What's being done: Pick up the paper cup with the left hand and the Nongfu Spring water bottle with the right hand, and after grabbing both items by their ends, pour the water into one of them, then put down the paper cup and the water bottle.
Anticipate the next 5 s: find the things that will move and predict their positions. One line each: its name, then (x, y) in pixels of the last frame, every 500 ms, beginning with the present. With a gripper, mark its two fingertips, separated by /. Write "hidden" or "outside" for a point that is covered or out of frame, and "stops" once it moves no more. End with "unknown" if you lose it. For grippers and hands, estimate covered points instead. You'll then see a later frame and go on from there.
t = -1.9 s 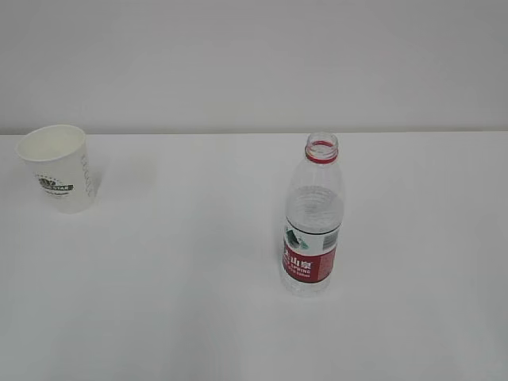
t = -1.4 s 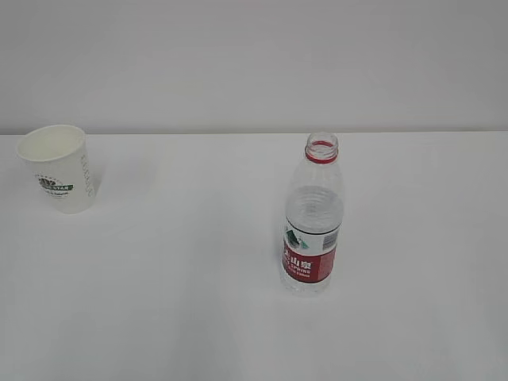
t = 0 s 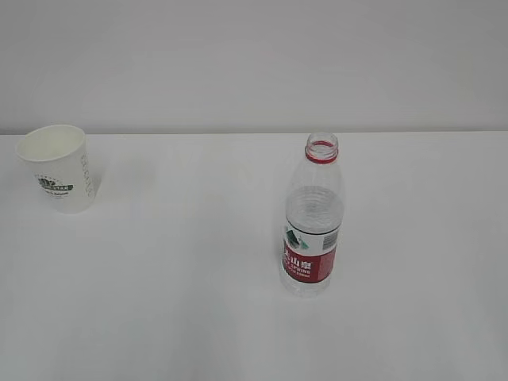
robot's right gripper: outside outside outside outside outside outside outside outside outside outside (484, 50)/outside

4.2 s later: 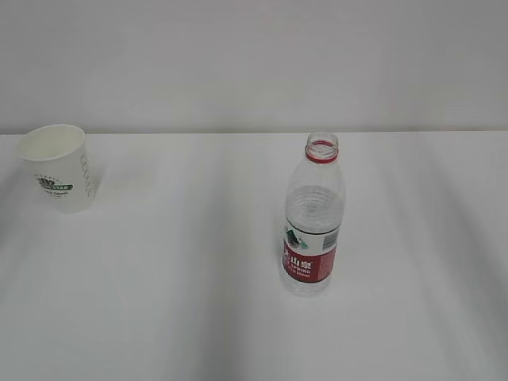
robot's left gripper: outside outside outside/(2, 78) outside/(9, 124) outside/(22, 156) (4, 172)/(35, 176) (21, 215)/(49, 218) stops
robot's right gripper: outside (504, 6)/outside (473, 79)/outside (456, 152)/(503, 142) (425, 202)/(467, 190) (404, 250)/(441, 235) (390, 267)/(424, 244) (379, 262)/(411, 236) (361, 268)/(389, 241) (345, 275)/(374, 240) (340, 267)/(368, 233)

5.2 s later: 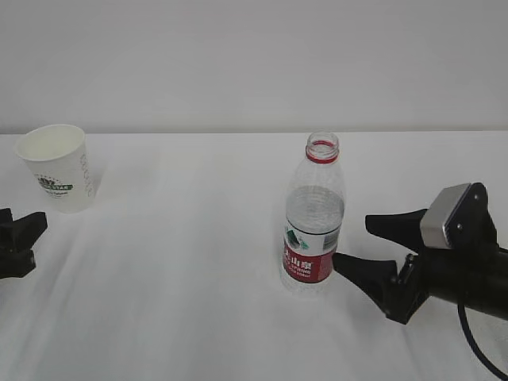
clear water bottle with red label: (314, 216) (314, 216) (314, 216) (314, 216) (299, 220) (296, 223) (292, 226) (289, 228) (289, 226) (291, 222) (291, 220)
robot's right gripper: (335, 261)/(362, 227) (325, 263)/(349, 226) (321, 267)/(343, 229) (316, 266)/(335, 228) (294, 263)/(311, 222) (293, 268)/(310, 229) (272, 267)/(289, 225) (264, 271)/(281, 230) (256, 259)/(273, 219) (258, 249)/(275, 215) (259, 245)/(275, 215)

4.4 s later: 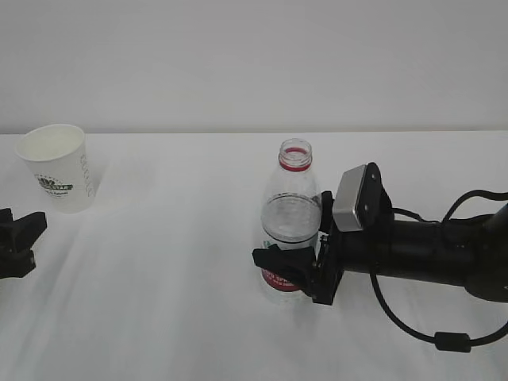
clear water bottle with red label: (291, 222) (291, 220) (292, 218) (299, 212) (314, 200) (330, 189) (382, 198) (428, 208) (458, 197) (476, 176) (477, 162)
robot's right gripper: (257, 253)/(274, 216) (259, 245)/(275, 215) (260, 244)/(275, 215) (262, 237)/(278, 210) (271, 216)/(291, 195) (296, 203)/(321, 188) (347, 213)/(378, 201) (390, 220)/(426, 210) (421, 214)/(461, 208) (439, 187)/(483, 182) (435, 166)/(478, 161)

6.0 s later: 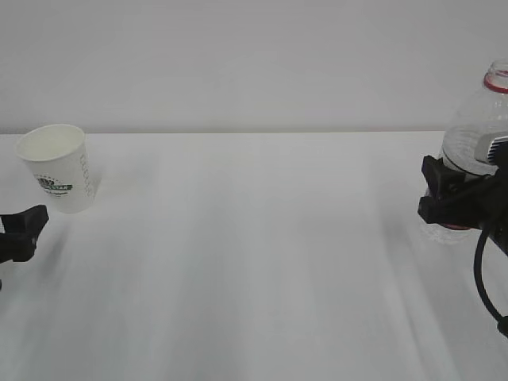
white paper cup: (59, 168) (59, 168) (59, 168) (59, 168) (61, 165) (62, 163) (64, 161) (64, 159) (64, 158) (64, 156) (67, 154)
robot's left gripper: (2, 211)/(53, 210) (17, 206)/(63, 204) (42, 202)/(88, 202) (57, 195)/(100, 194) (61, 191)/(104, 189) (66, 193)/(108, 190) (63, 188)/(105, 185) (69, 175)/(110, 172) (74, 164)/(114, 160) (77, 165)/(111, 162) (81, 162)/(112, 161)

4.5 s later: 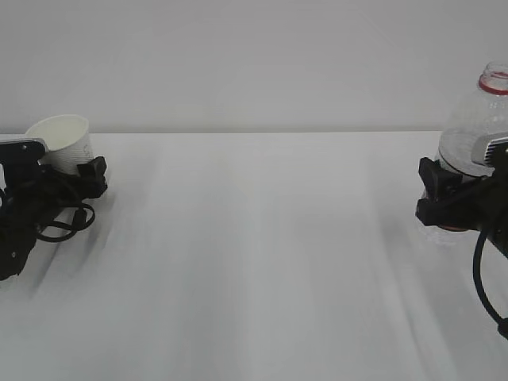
white paper cup: (64, 156) (67, 154) (79, 117) (100, 123) (120, 132) (137, 143) (193, 166) (230, 178) (284, 216) (320, 244) (337, 258)
clear water bottle with red label: (468, 156) (468, 156) (468, 156) (468, 156) (468, 156) (468, 156) (468, 156) (468, 156) (464, 156) (471, 146) (473, 152)
robot's left gripper: (77, 165)/(111, 162) (81, 163)/(112, 161) (96, 125)/(127, 127) (114, 127)/(142, 132) (146, 154)/(169, 162) (164, 156)/(183, 167) (220, 180)/(237, 197) (254, 191)/(273, 211) (303, 233)/(323, 261) (335, 262)/(356, 298) (354, 280)/(376, 320)

